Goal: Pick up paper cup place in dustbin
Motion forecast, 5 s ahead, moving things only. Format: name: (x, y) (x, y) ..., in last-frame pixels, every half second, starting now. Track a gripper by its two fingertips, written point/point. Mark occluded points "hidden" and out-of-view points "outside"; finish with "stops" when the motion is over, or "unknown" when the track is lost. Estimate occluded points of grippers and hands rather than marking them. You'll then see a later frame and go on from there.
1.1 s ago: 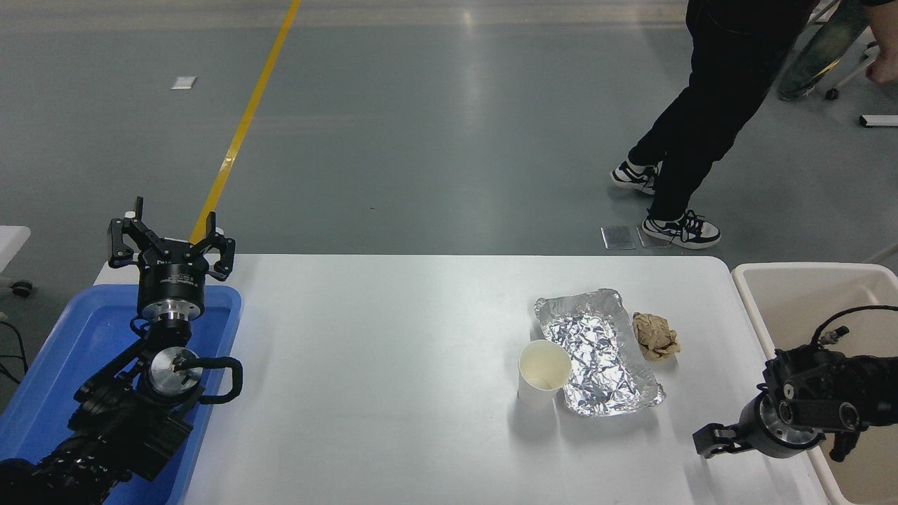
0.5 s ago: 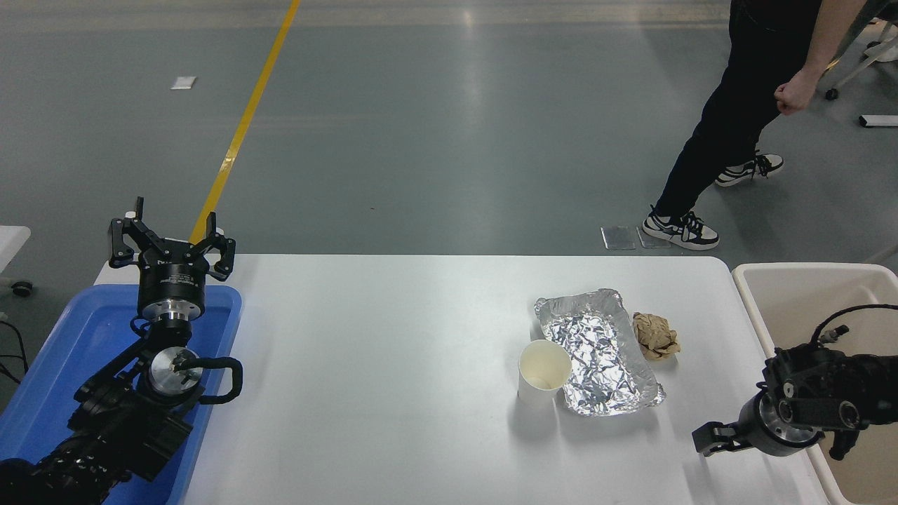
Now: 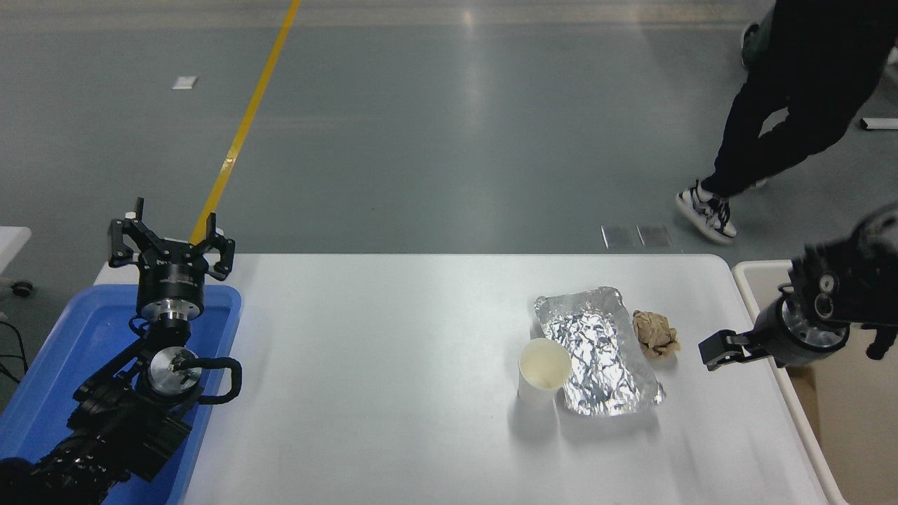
white paper cup: (543, 373) (543, 373) (543, 373) (543, 373) (543, 373) (543, 373) (546, 371) (569, 346) (614, 290) (670, 239) (773, 220)
robot's right gripper: (717, 367)/(781, 365) (699, 267)/(774, 264) (653, 267)/(734, 253) (568, 269)/(638, 253) (527, 323)/(585, 311) (552, 362)/(587, 352) (577, 361)/(577, 361) (585, 351)/(585, 351) (643, 272)/(643, 272) (686, 235)/(686, 235) (850, 216)/(850, 216)

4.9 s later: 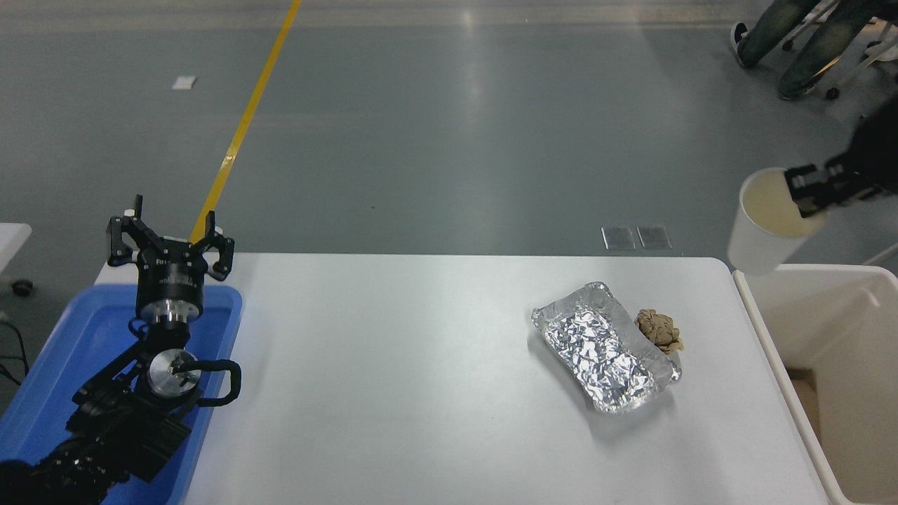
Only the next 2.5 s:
white paper cup: (773, 220) hidden (860, 331) (838, 368) hidden hidden
robot's right gripper: (810, 213)/(810, 213) outside outside (840, 369)/outside (850, 358)/outside (760, 279)/(830, 289)

